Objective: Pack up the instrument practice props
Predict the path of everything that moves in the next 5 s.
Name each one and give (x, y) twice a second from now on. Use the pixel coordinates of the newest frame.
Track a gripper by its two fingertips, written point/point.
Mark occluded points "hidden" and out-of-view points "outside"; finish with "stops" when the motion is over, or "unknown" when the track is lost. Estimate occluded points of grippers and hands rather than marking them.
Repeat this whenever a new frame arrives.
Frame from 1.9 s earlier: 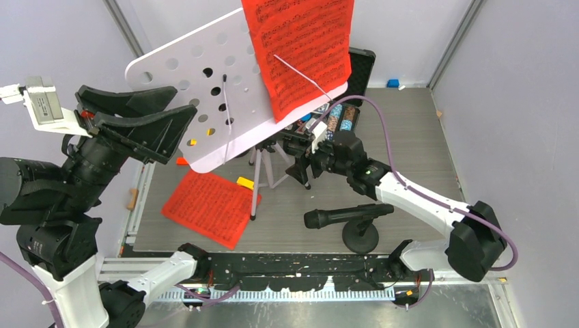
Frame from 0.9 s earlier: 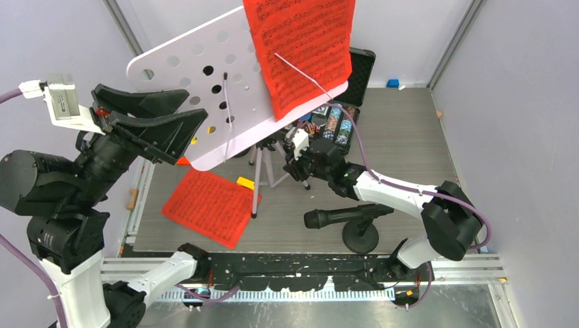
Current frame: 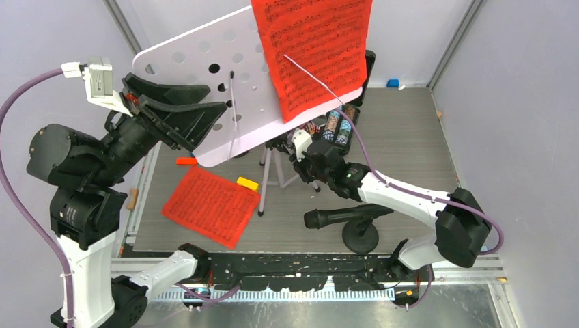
white perforated music stand: (248, 90) (248, 88) (257, 87) (265, 89) (273, 91) stops
red sheet music page: (314, 47) (315, 46) (327, 46) (338, 50) (349, 55) stops
black microphone on round-base stand: (353, 226) (353, 226) (353, 226) (352, 232) (352, 238) (352, 241) (352, 239) (352, 234) stops
robot's left gripper: (212, 85)/(228, 98) (219, 85)/(234, 98) (228, 87)/(242, 100) (229, 88)/(243, 101) (229, 87)/(243, 100) (229, 87)/(243, 99) (231, 87)/(245, 99) (228, 88)/(243, 100) (227, 89)/(242, 102) (225, 90)/(240, 103) (217, 94)/(233, 108)
robot's right gripper: (298, 167)/(302, 163) (302, 167)/(307, 163) (306, 168)/(310, 165) (310, 172)/(323, 163) (314, 177)/(333, 165) (316, 179)/(335, 167) (315, 174)/(335, 160) (321, 161)/(344, 148) (344, 162)/(368, 151) (416, 162)/(432, 170) (373, 168)/(387, 193)

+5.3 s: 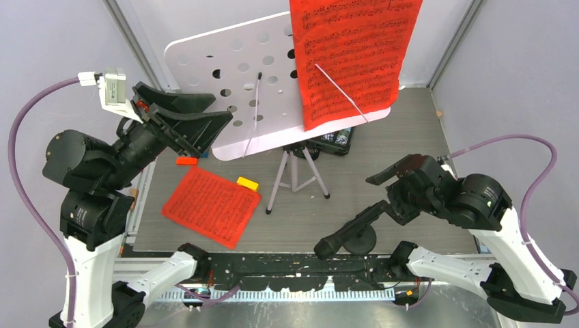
black microphone on round-base stand: (352, 232) (352, 232) (351, 231) (349, 228) (349, 228) (349, 228) (349, 228) (357, 212) (371, 180) (384, 152) (395, 139)
robot's left gripper: (217, 94)/(233, 108) (217, 93)/(233, 107) (216, 93)/(232, 107) (216, 93)/(232, 107) (217, 93)/(233, 107) (217, 94)/(233, 108) (216, 95)/(232, 109) (214, 95)/(230, 110) (209, 93)/(225, 109) (205, 88)/(221, 105) (203, 88)/(219, 105)
robot's right gripper: (370, 181)/(384, 206) (372, 207)/(389, 232) (365, 209)/(383, 233) (361, 203)/(377, 226) (369, 202)/(383, 225) (363, 201)/(377, 224) (359, 207)/(365, 218) (371, 193)/(376, 206) (385, 155)/(388, 168) (409, 133)/(407, 146) (414, 119)/(410, 138)

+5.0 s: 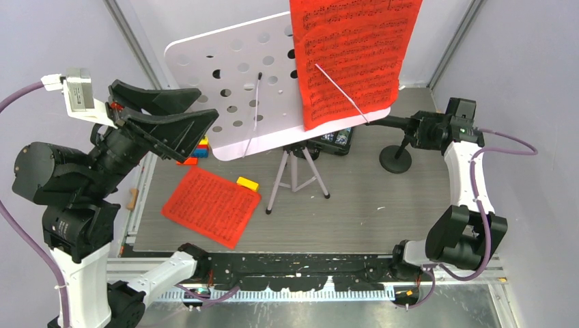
robot's right gripper: (414, 120)/(410, 137) (413, 118)/(408, 145) (418, 105)/(413, 133) (407, 105)/(396, 130) (410, 100)/(391, 117) (418, 90)/(419, 114) (425, 102)/(442, 126) (400, 158)/(432, 154) (346, 188)/(363, 174) (336, 160)/(352, 146) (306, 166)/(321, 149)

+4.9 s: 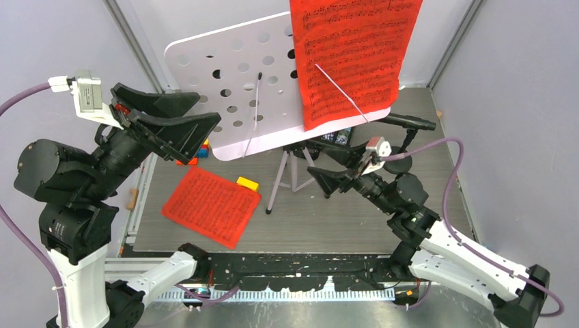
white perforated music stand: (277, 92) (277, 92) (277, 92) (277, 92) (278, 91) (284, 90) (289, 88) (292, 85) (294, 82) (296, 80) (299, 81)
red sheet music page: (352, 56) (352, 56) (352, 56) (352, 56) (354, 56) (360, 55) (365, 54) (367, 52) (370, 50) (372, 49) (375, 49)
robot's left gripper: (202, 92)/(222, 109) (203, 94)/(222, 111) (204, 96)/(224, 113) (203, 96)/(223, 114) (201, 97)/(222, 116) (201, 98)/(222, 117) (200, 102)/(222, 121) (182, 156)/(208, 162) (236, 183)/(255, 185) (282, 170)/(300, 189) (285, 162)/(302, 177)
robot's right gripper: (310, 166)/(325, 148) (295, 154)/(312, 140) (290, 143)/(306, 132) (285, 133)/(302, 123) (288, 125)/(297, 120) (293, 123)/(299, 120) (299, 123)/(305, 120) stops

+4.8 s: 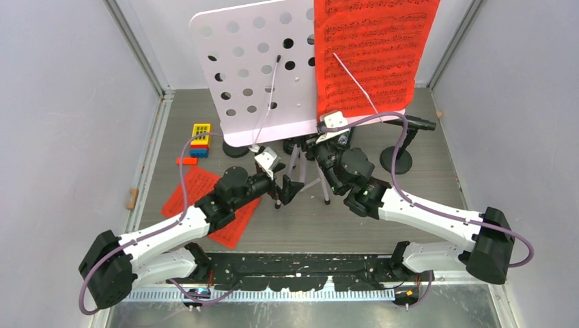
white perforated music stand: (297, 80) (303, 82) (319, 87) (349, 94) (382, 101) (409, 102) (408, 106) stops
red sheet music page: (373, 49) (378, 50) (399, 55) (438, 63) (479, 72) (504, 78) stops
robot's left gripper: (285, 166)/(303, 183) (300, 165)/(306, 171) (321, 178)/(323, 180) (339, 186)/(341, 189) (339, 190)/(341, 194) (322, 185)/(335, 201) (296, 170)/(313, 188) (279, 165)/(296, 185) (288, 146)/(295, 176) (345, 136)/(348, 167) (399, 142)/(410, 175)
robot's right gripper: (300, 122)/(307, 119) (305, 124)/(311, 121) (323, 128)/(329, 125) (356, 135)/(363, 133) (364, 140)/(371, 138) (382, 143)/(389, 142) (380, 149)/(403, 145) (388, 166)/(413, 159) (403, 189)/(422, 176) (400, 215)/(411, 195) (411, 224)/(417, 198)

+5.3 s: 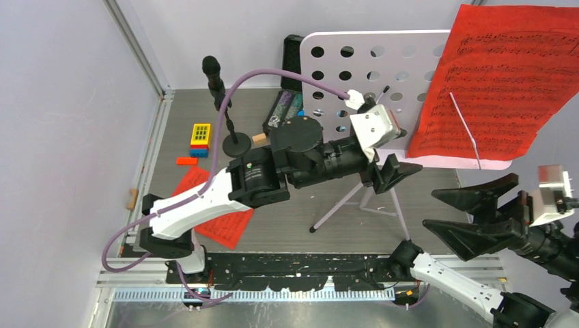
white perforated music stand: (408, 107) (407, 106) (408, 107) (408, 107) (406, 106) (404, 105) (404, 106) (413, 112) (418, 113) stops
red sheet music page: (502, 81) (500, 81) (501, 81) (502, 81) (506, 80) (510, 80) (499, 90) (498, 89) (476, 87) (400, 154) (280, 191)
robot's left gripper: (408, 135)/(423, 166) (407, 130)/(425, 158) (410, 129)/(430, 156) (415, 122)/(437, 149) (423, 126)/(445, 151) (431, 133)/(436, 138) (428, 137)/(429, 138) (412, 134)/(412, 134) (384, 132)/(385, 133) (321, 122)/(322, 123) (256, 119)/(256, 119)
robot's right gripper: (424, 217)/(432, 189) (453, 179)/(466, 156) (464, 143)/(488, 136) (450, 134)/(471, 128) (452, 127)/(456, 126) (455, 128)/(457, 127) (453, 131)/(455, 130) (461, 134)/(463, 134) (463, 132)/(465, 131) (463, 130)/(465, 130) (449, 134)/(474, 127)

